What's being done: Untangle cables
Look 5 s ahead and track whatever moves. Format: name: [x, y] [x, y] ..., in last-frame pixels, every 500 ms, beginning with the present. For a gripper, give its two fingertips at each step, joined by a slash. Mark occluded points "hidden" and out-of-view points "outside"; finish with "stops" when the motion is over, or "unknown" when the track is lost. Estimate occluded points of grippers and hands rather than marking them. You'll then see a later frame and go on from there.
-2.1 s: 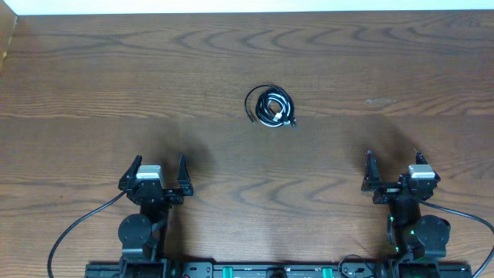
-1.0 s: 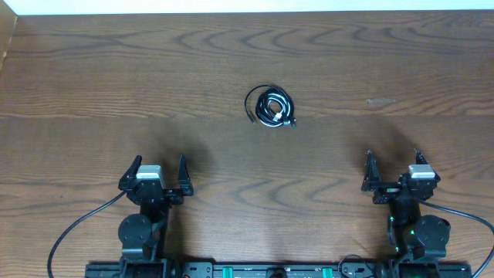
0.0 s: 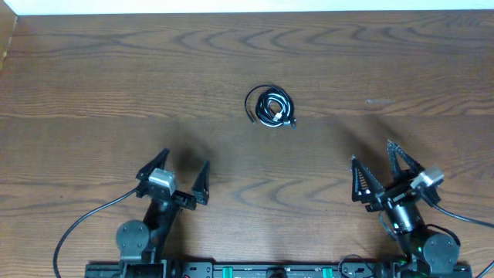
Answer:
short black cable: [270, 104] [270, 104] [270, 104] [270, 104] [270, 104] [270, 104] [271, 104] [272, 104] [272, 105] [275, 106] [282, 108]
robot's left gripper: [170, 149]/[208, 162] [167, 142]/[207, 161] [193, 126]/[224, 130] [202, 124]/[241, 123] [221, 107]/[256, 100] [257, 112]/[280, 106] [264, 111]/[272, 109] [261, 105]/[272, 102] [262, 104]/[270, 102] [267, 107]/[272, 106] [282, 107]/[283, 106]
robot's right gripper: [355, 160]/[387, 145] [378, 164]/[426, 150] [344, 139]/[376, 122] [323, 124]/[362, 112] [308, 103]/[345, 99] [301, 103]/[336, 101] [296, 106]/[331, 104] [297, 106]/[332, 104] [297, 107]/[332, 105] [297, 109]/[332, 107] [305, 107]/[343, 104]

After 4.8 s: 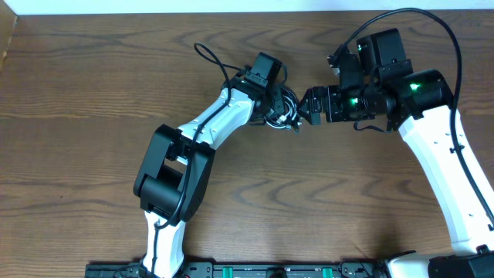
long black cable: [280, 106] [291, 98] [301, 91] [306, 94] [303, 98] [290, 95] [273, 90] [276, 84] [281, 84] [284, 91] [281, 101]
short black cable: [277, 107] [289, 110] [301, 113] [318, 115] [321, 125] [311, 129] [299, 131] [294, 131] [294, 128] [296, 124] [306, 128]
white cable: [280, 112] [284, 109] [289, 107] [300, 104] [307, 120] [298, 124] [285, 124] [282, 124] [283, 125] [289, 128] [301, 132]
robot's left gripper: [273, 109]/[274, 108] [290, 84]/[291, 84] [310, 72]/[311, 72] [317, 69]/[318, 69] [329, 50]/[329, 50] [330, 46]/[330, 45] [250, 16]/[250, 15] outside outside [238, 26]/[238, 25] [203, 87]/[204, 86]
robot's right gripper: [299, 108]/[335, 107] [308, 105]/[347, 103] [307, 101]/[345, 101] [333, 91]/[373, 100] [329, 79]/[366, 90] [310, 101]/[335, 109] [315, 89]/[343, 99] [272, 94]/[303, 99] [275, 84]/[285, 88] [309, 107]/[309, 107] [343, 67]/[343, 67]

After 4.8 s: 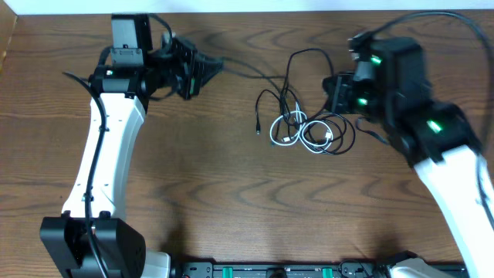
long black cable: [289, 93] [266, 119] [271, 112] [288, 109] [304, 108] [320, 101] [366, 85] [367, 89] [355, 102] [336, 106] [323, 105]
short black cable: [309, 125] [300, 133] [296, 135] [295, 132] [300, 128] [308, 123] [311, 122] [313, 122] [313, 126] stops
white cable: [302, 132] [299, 133] [297, 132] [300, 130] [307, 127] [315, 123] [309, 124] [312, 125] [314, 132] stops
robot's left gripper: [219, 68]/[219, 66] [181, 103]/[181, 101] [225, 62]/[226, 61] [270, 36]/[270, 35] [287, 49]/[287, 48] [275, 69]/[280, 66] [246, 92]/[265, 82] [226, 100]/[250, 91] [229, 89]/[253, 82] [251, 82]/[272, 80] [261, 68]/[279, 70]
robot's right gripper: [328, 79]/[328, 79] [388, 57]/[388, 57] [331, 75]/[353, 80] [292, 64]/[322, 63] [291, 63]/[291, 63] outside outside outside outside outside [298, 7]/[298, 7]

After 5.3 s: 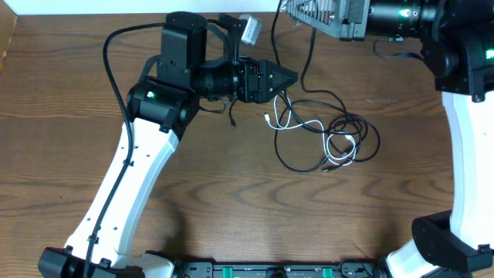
long black cable: [316, 107] [314, 104] [312, 102] [297, 90] [272, 81] [275, 82] [272, 82] [273, 81] [289, 79] [324, 58] [322, 47]
short black cable: [314, 127] [314, 127] [314, 127] [314, 127] [308, 127] [301, 127] [301, 127] [301, 127] [298, 125] [292, 118] [294, 124]
white cable: [313, 132] [312, 131] [312, 131] [312, 132] [307, 134] [303, 134] [303, 134] [301, 134] [298, 132] [291, 125] [289, 126]
robot's left gripper: [276, 71]/[295, 76] [272, 56]/[289, 61] [280, 51]/[281, 51] outside outside outside outside outside outside [215, 4]/[216, 3] [199, 6]/[201, 5]
robot's right gripper: [288, 9]/[288, 9] [283, 17]/[283, 17] [288, 15]/[288, 15] [351, 19]/[381, 27] [352, 67]/[391, 67] [291, 94]/[315, 73] [266, 106]/[281, 73] [241, 73]/[244, 68] [289, 24]/[289, 24] outside outside

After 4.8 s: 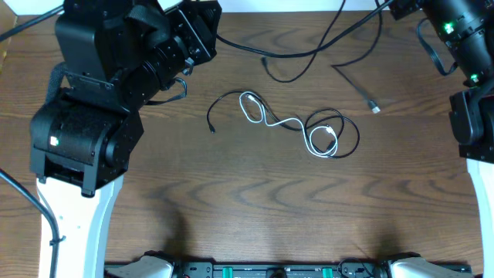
long black cable: [320, 49] [324, 42] [294, 34] [261, 28] [214, 33] [167, 37] [137, 41] [131, 42] [126, 42] [120, 39] [120, 49]
robot's left gripper: [214, 11]/[215, 10] outside outside outside outside outside outside/[16, 30] outside/[18, 76] outside/[8, 72] outside outside/[8, 50]
robot's right gripper: outside outside outside [312, 13]/[348, 13] [306, 69]/[340, 68] [295, 76]/[330, 73] [290, 84]/[324, 80] [290, 84]/[324, 80] [290, 86]/[324, 82] [290, 85]/[324, 83] [289, 89]/[323, 88]

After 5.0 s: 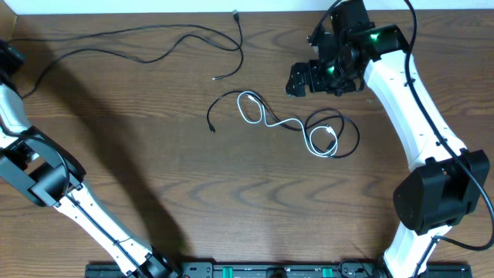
short black cable: [294, 124] [294, 124] [294, 124] [294, 124] [294, 124] [294, 124] [294, 124] [294, 124] [294, 124] [297, 107] [295, 86]
white cable: [289, 126] [289, 126] [289, 126] [289, 126] [289, 126] [289, 126] [289, 126] [289, 126] [289, 126] [291, 119] [271, 90]
robot's left gripper: outside/[8, 50] outside/[24, 13] [98, 57]/[101, 54] [134, 79]/[135, 78] [130, 54]/[131, 54] [130, 40]/[131, 40] [110, 34]/[130, 12] [166, 99]/[191, 82] [172, 109]/[199, 94] [173, 108]/[199, 93] [181, 106]/[207, 92]
robot's right gripper: [289, 89]/[323, 88] [290, 97]/[324, 97] [291, 100]/[325, 100] [291, 101]/[325, 100] [291, 100]/[325, 100] [292, 104]/[326, 104] [292, 104]/[326, 104] [271, 95]/[301, 84] [256, 117]/[275, 107] [268, 112]/[268, 112] [306, 41]/[306, 41]

